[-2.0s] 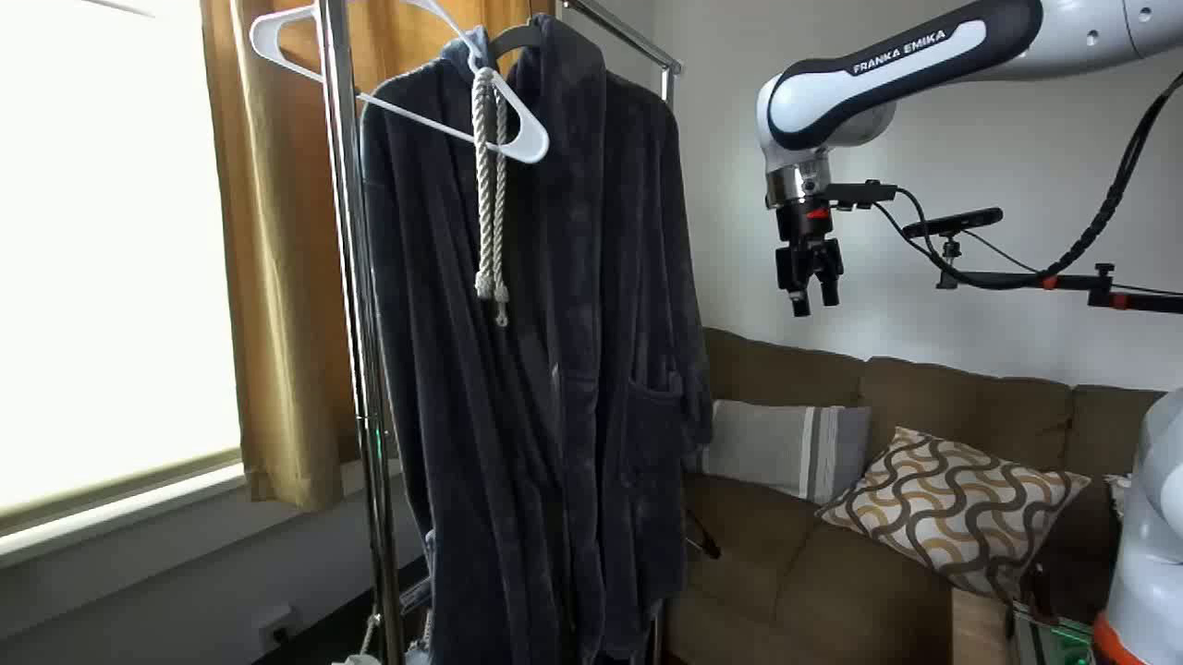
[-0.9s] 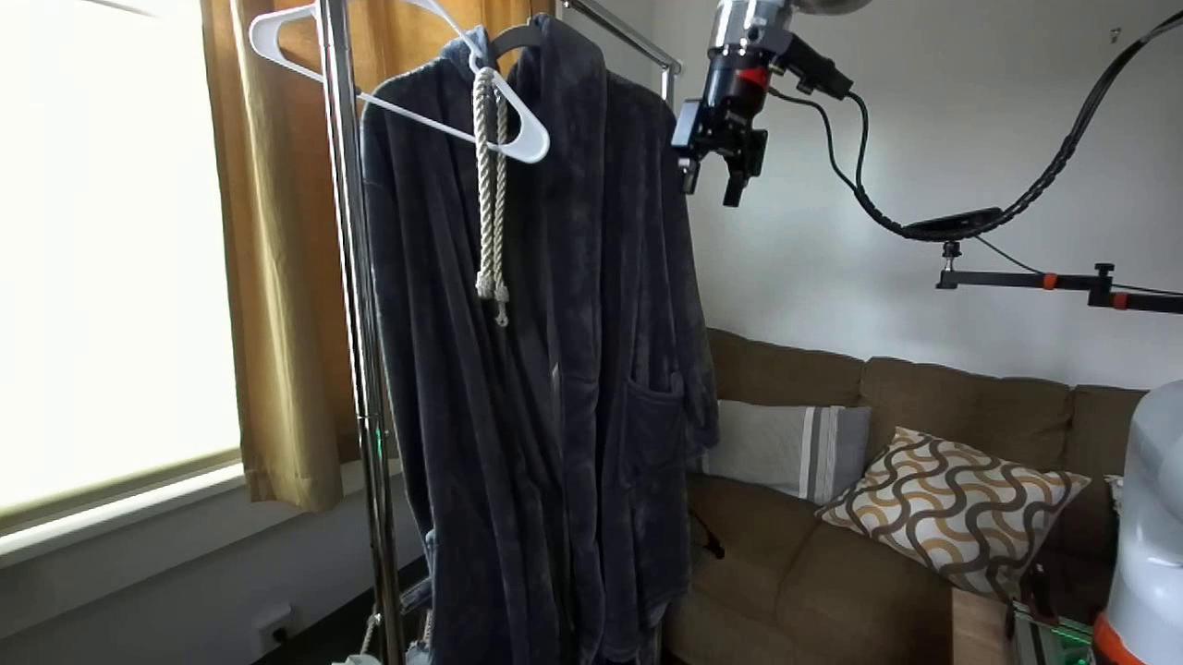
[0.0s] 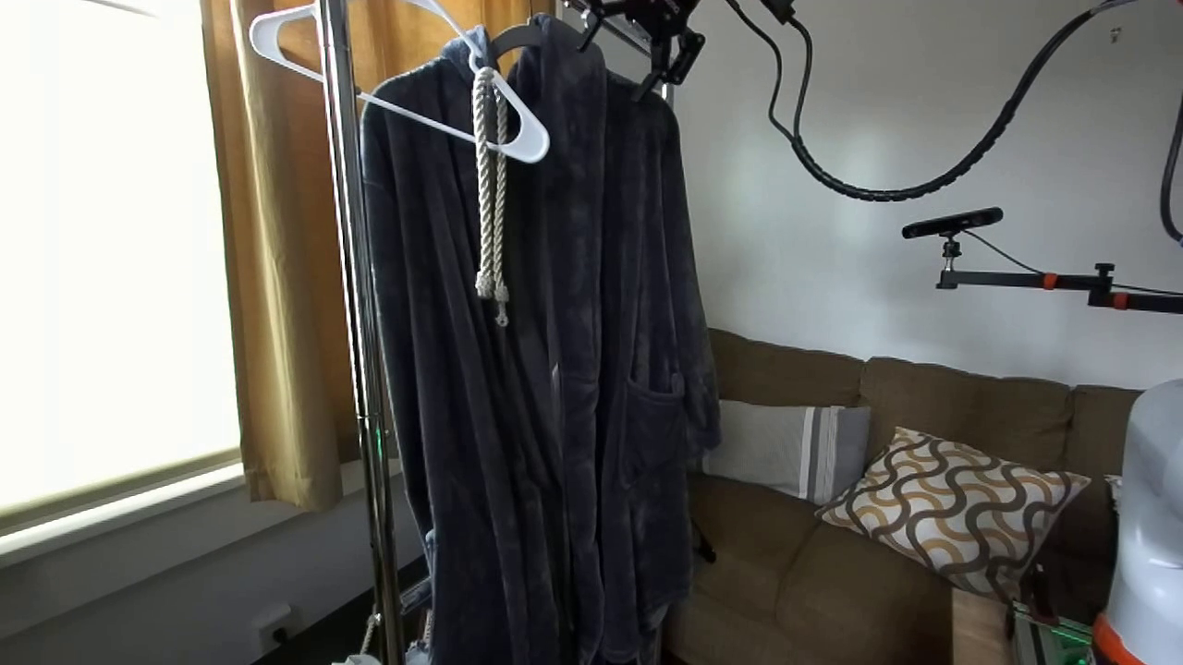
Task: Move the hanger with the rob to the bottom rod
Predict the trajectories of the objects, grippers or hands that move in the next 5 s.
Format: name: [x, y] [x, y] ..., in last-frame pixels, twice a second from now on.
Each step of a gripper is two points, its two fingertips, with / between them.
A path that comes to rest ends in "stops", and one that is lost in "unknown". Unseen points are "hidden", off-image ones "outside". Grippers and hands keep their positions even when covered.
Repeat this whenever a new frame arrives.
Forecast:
dark grey robe on black hanger: [538, 344] [538, 344] [538, 344] [547, 344] [557, 344] [576, 344] [606, 343] stops
white plastic hanger: [403, 66] [403, 66] [403, 66] [407, 63] [412, 59] [427, 51] [465, 40] [473, 47] [481, 56] stops
white twisted rope: [490, 192] [490, 192] [490, 192] [499, 192] [511, 192] [535, 191] [584, 187] [586, 187] [580, 186] [569, 185] [570, 185]
chrome clothes rack: [514, 323] [514, 323] [514, 323] [520, 323] [527, 323] [539, 323] [561, 323] stops
gripper: [633, 103]/[580, 55] [540, 66]/[489, 3] [489, 71]/[459, 33] [473, 46]/[471, 43] [522, 3]/outside [584, 75]/[582, 73] [623, 59]/[595, 27] [687, 51]/[640, 5] [675, 39]/outside [684, 43]/[636, 22] [677, 25]/[631, 10]

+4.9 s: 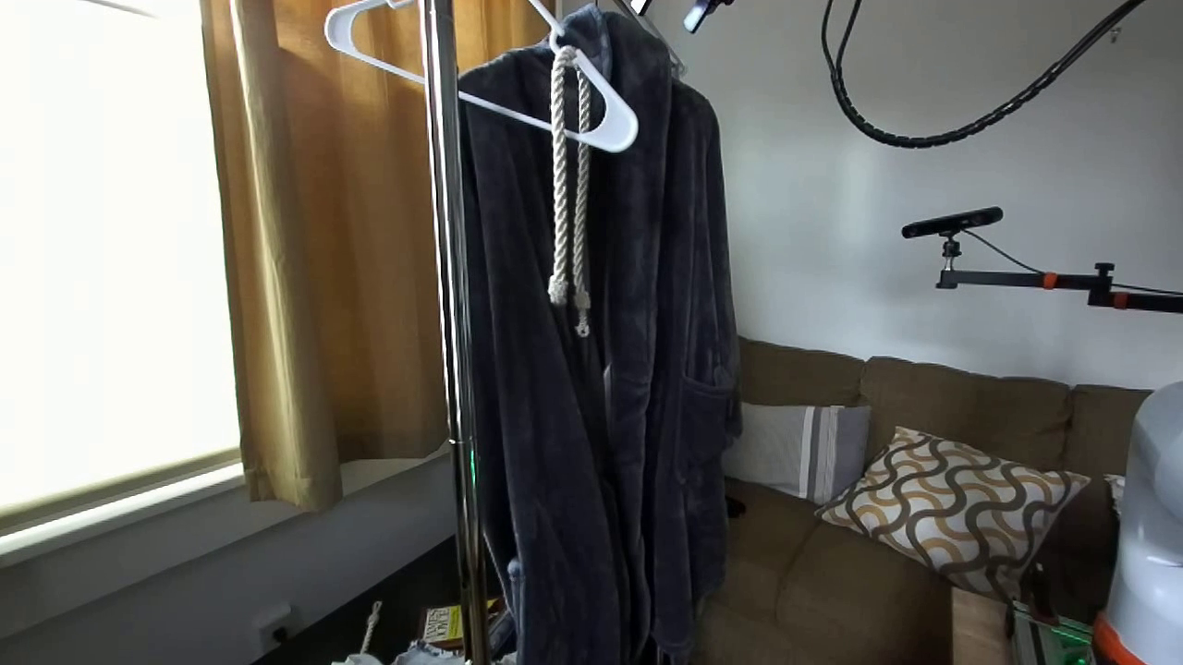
dark grey robe on black hanger: [599, 342] [597, 342] [597, 342] [597, 342] [596, 341] [577, 340] [543, 342] [543, 339] [576, 352] [627, 381] [678, 410]
white plastic hanger: [484, 57] [476, 55] [470, 50] [460, 42] [455, 37] [436, 37] [385, 54] [392, 72] [410, 76] stops
white twisted rope: [569, 185] [573, 187] [577, 188] [572, 190] [573, 190] [561, 189] [491, 193] [460, 187] stops
chrome clothes rack: [560, 323] [560, 323] [560, 323] [560, 323] [558, 323] [543, 323] [508, 323] [495, 323] stops
gripper: [686, 27]/[638, 12] [662, 22]/[627, 9] [654, 27]/[626, 9] [649, 52]/[644, 36] [630, 63]/[642, 40] [578, 87]/[584, 69] [533, 74]/[527, 68] [526, 74]/[526, 74] [548, 11]/[548, 10] [598, 44]/[598, 44] [685, 137]/[685, 137]

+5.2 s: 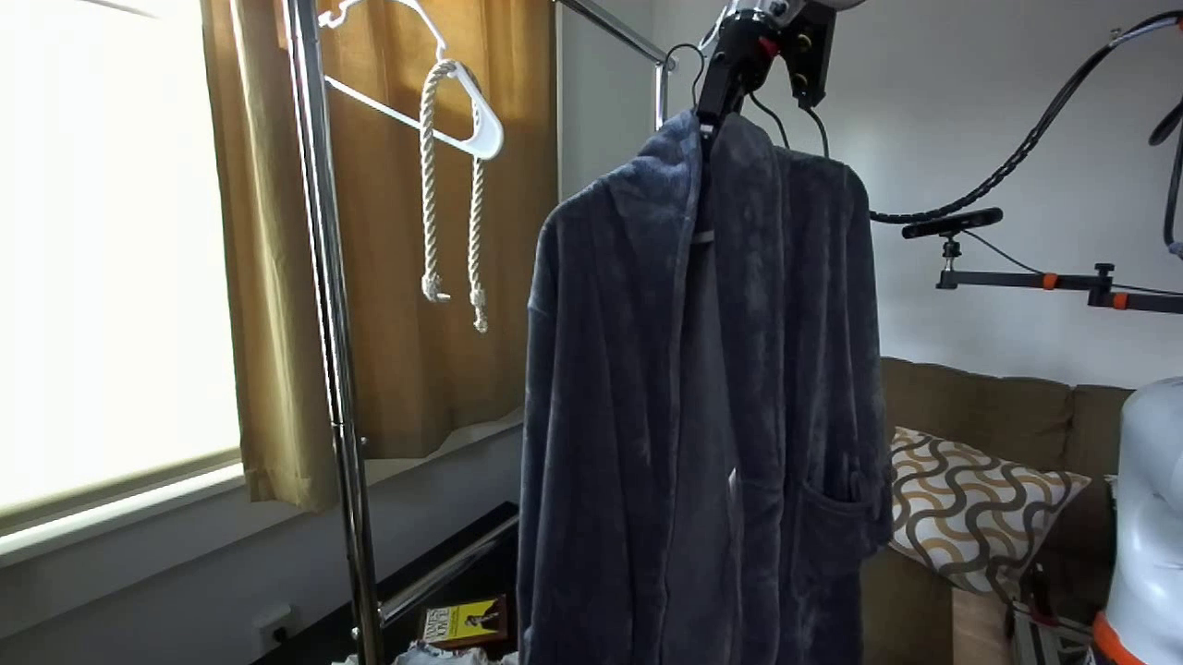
dark grey robe on black hanger: [699, 421] [718, 449] [698, 502] [691, 531] [683, 566] [663, 593] [654, 604] [644, 616] [638, 612] stops
gripper: [701, 166]/[701, 166] [702, 201]/[702, 201] [688, 304]/[688, 304] [684, 336]/[684, 336] [666, 436]/[666, 436] [670, 497]/[670, 497] [639, 523]/[639, 523] [627, 538]/[627, 538] [622, 532]/[621, 531] [616, 523]/[615, 523] [615, 525]/[612, 524]

